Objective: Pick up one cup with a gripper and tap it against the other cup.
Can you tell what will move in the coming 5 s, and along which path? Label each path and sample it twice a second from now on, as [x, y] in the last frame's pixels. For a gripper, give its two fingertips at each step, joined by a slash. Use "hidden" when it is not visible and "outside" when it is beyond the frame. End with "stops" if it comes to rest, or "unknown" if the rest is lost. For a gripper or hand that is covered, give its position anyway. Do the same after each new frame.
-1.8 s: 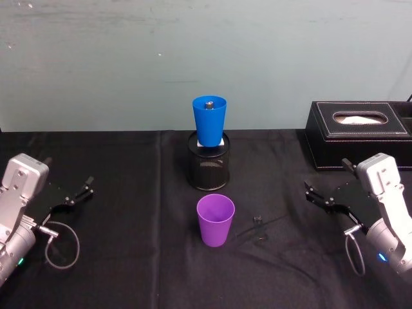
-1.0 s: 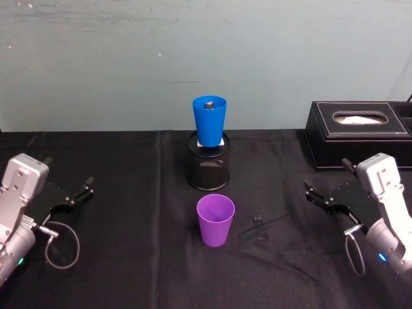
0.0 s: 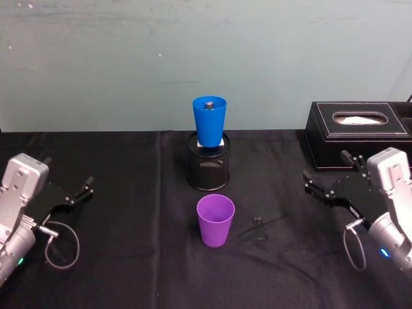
purple cup: [216, 220] [216, 220] [216, 220] [216, 220] [216, 220] [216, 220] [216, 220] [215, 220] [212, 210] [214, 180] [216, 171]
robot's right gripper: [306, 174]/[342, 154] [287, 205]/[318, 180] [241, 249]/[265, 215] [219, 242]/[242, 210] [210, 231]/[233, 201] [201, 226]/[225, 197] [197, 225]/[221, 196] [199, 222]/[218, 199] [197, 214]/[215, 191] [198, 180]/[215, 156] [200, 171]/[216, 148]

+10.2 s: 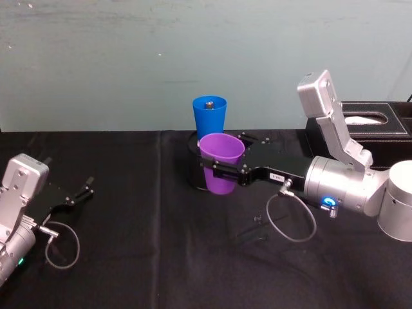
purple cup: [221, 163] [220, 143] [219, 127] [220, 116] [215, 109] [213, 109] [210, 111] [207, 112] [205, 113] stops
blue cup: [210, 120] [210, 120] [210, 120] [209, 117] [203, 116] [199, 117] stops
robot's right gripper: [205, 160]/[223, 139] [203, 137]/[223, 120] [203, 120]/[223, 105] [205, 108]/[226, 95] [199, 102]/[220, 89] [196, 102]/[217, 89] [194, 104]/[215, 91] [191, 105]/[212, 93] [190, 105]/[210, 93] stops

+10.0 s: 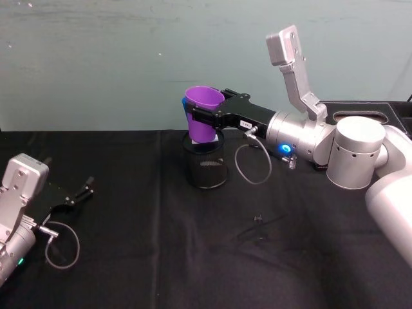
purple cup: [203, 113] [203, 113] [203, 128] [210, 138] [213, 152] [218, 171] [222, 192] [224, 208] [227, 213] [229, 216] [227, 218]
blue cup: [201, 118] [201, 118] [210, 120] stops
robot's right gripper: [187, 106]/[208, 94] [187, 107]/[208, 94] [187, 122]/[208, 108] [194, 132]/[215, 117] [196, 146]/[217, 129] [203, 167]/[223, 149] [205, 195]/[224, 175] [208, 207]/[227, 187] [210, 213]/[230, 193] [213, 215]/[233, 196] [213, 217]/[232, 198]

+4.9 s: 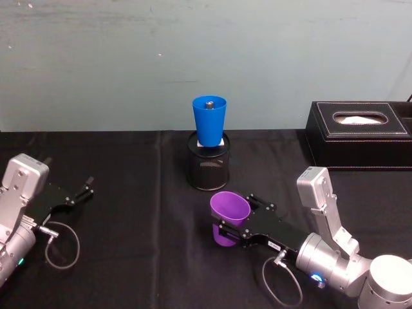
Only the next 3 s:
purple cup: [229, 218] [223, 220] [221, 222] stops
robot's right gripper: [213, 217]/[233, 198] [207, 220]/[226, 201] [204, 221]/[225, 200] [202, 217]/[229, 190] [242, 181]/[276, 165] [255, 184]/[291, 169] [256, 184]/[292, 169]

